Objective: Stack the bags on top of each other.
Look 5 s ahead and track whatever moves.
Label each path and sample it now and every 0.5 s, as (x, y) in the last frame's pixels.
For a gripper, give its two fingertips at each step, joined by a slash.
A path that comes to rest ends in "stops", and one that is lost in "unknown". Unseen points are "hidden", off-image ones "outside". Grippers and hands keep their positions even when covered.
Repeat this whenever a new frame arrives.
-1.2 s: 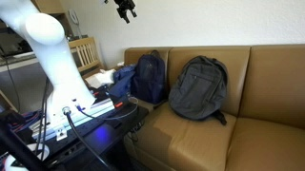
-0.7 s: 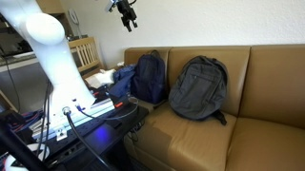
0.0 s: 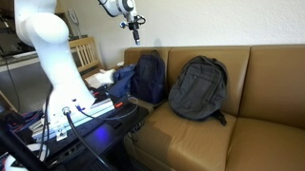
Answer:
navy blue backpack: (149, 79) (149, 79) (149, 79) (149, 79) (149, 79) (153, 78) (156, 76) (157, 74) (160, 68) (160, 60) (164, 54)
dark gray backpack: (199, 89) (199, 89) (199, 89) (199, 89) (199, 89) (199, 89) (199, 89) (200, 90) (205, 95) (208, 100) (208, 102)
gripper: (139, 45)/(138, 44) (146, 48)/(145, 45) (155, 52)/(156, 47) (158, 54)/(159, 51) (158, 53)/(158, 53) (162, 50)/(162, 49) (162, 46)/(163, 45) (160, 42)/(160, 41) (159, 33)/(160, 32) (155, 22)/(155, 21) (167, 8)/(168, 7)

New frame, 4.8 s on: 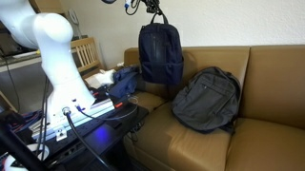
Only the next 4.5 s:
navy blue backpack: (161, 54) (169, 55) (177, 59) (190, 81) (197, 82) (196, 82) (195, 83) (195, 82) (193, 81) (192, 80)
dark gray backpack: (208, 100) (209, 104) (210, 108) (214, 120) (216, 122) stops
gripper: (161, 13)/(161, 12) outside (180, 7)/(181, 6) (192, 44)/(193, 43) (212, 47)/(213, 47) (206, 46)/(207, 45) (201, 56)/(201, 56) (212, 48)/(212, 47) (210, 44)/(214, 39) (193, 43)/(197, 33)

